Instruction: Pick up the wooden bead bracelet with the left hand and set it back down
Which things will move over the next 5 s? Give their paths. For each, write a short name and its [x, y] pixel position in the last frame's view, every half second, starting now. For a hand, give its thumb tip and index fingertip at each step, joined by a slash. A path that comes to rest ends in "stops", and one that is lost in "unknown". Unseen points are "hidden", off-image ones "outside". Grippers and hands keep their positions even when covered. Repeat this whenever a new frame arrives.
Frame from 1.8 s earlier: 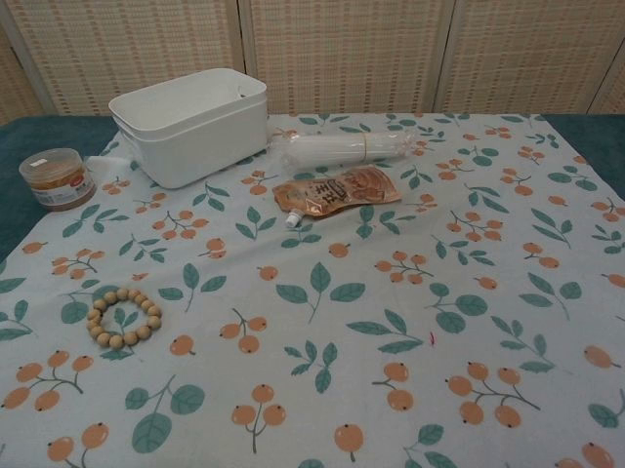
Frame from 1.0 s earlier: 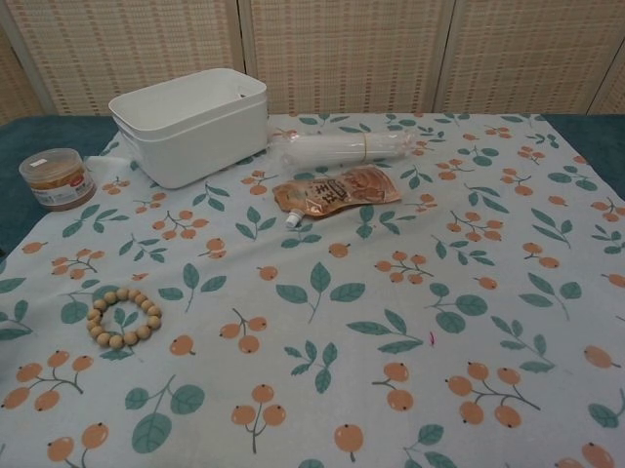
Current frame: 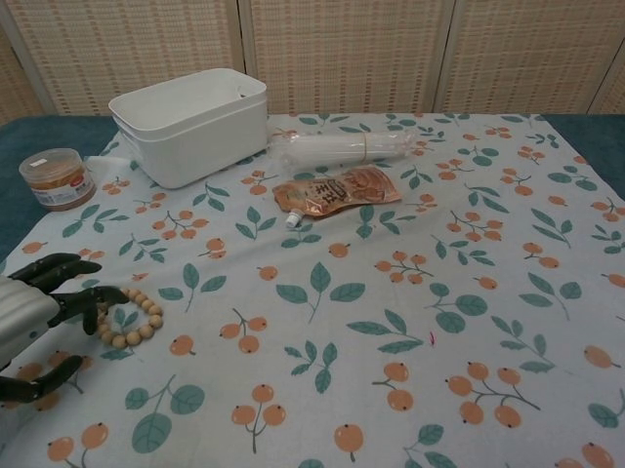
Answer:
wooden bead bracelet: [127, 318] [144, 307] [151, 302] [148, 304] [141, 306] [124, 312] [115, 314] [104, 331] [86, 311] [48, 249] [28, 208]
left robot hand: [80, 359]/[127, 299] [90, 349]/[135, 285] [116, 351]/[162, 288] [127, 348]/[164, 307] [111, 346]/[138, 318] [88, 355]/[115, 326] [81, 346]/[108, 325] [91, 339]/[106, 325] [91, 294]/[97, 285] [49, 225]/[57, 229] [23, 191]/[37, 201]

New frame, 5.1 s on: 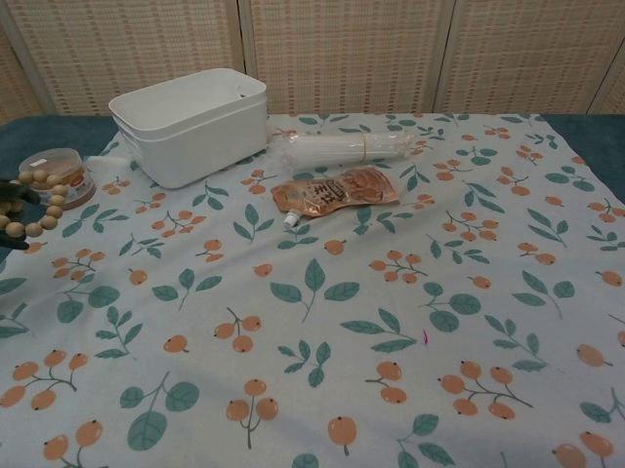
wooden bead bracelet: [28, 204] [27, 204] [27, 187] [21, 189] [12, 199] [6, 201] [6, 210] [11, 216] [12, 215] [16, 215] [17, 215]
left robot hand: [23, 189]/[38, 199] [13, 192]/[44, 197] [10, 181]/[44, 181] [15, 185]/[44, 168] [11, 195]/[20, 171] [8, 198]/[11, 175] [7, 194]/[11, 188] [7, 188]/[16, 199] [4, 183]/[17, 197] [7, 185]/[20, 196] [9, 192]/[30, 195]

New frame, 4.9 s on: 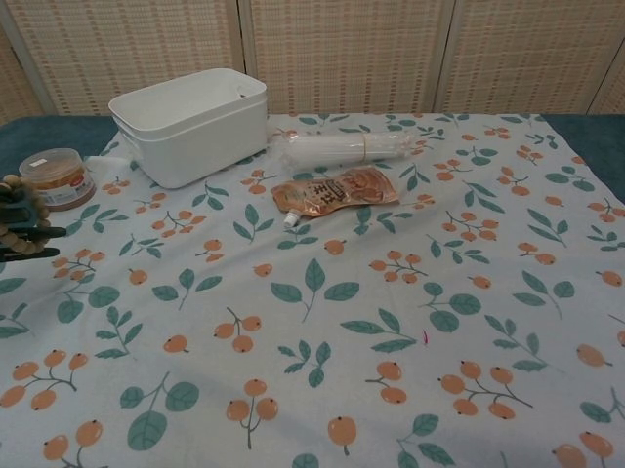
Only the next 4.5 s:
wooden bead bracelet: [17, 214] [21, 216] [33, 221] [34, 226] [31, 226] [34, 225] [47, 246] [82, 290] [97, 305] [104, 310]
left robot hand: [9, 190]/[22, 195] [9, 199]/[60, 193] [20, 201]/[61, 200] [19, 187]/[42, 206] [12, 188]/[35, 205] [16, 204]/[46, 204] [77, 232]/[66, 255] [61, 298]/[97, 309] outside outside

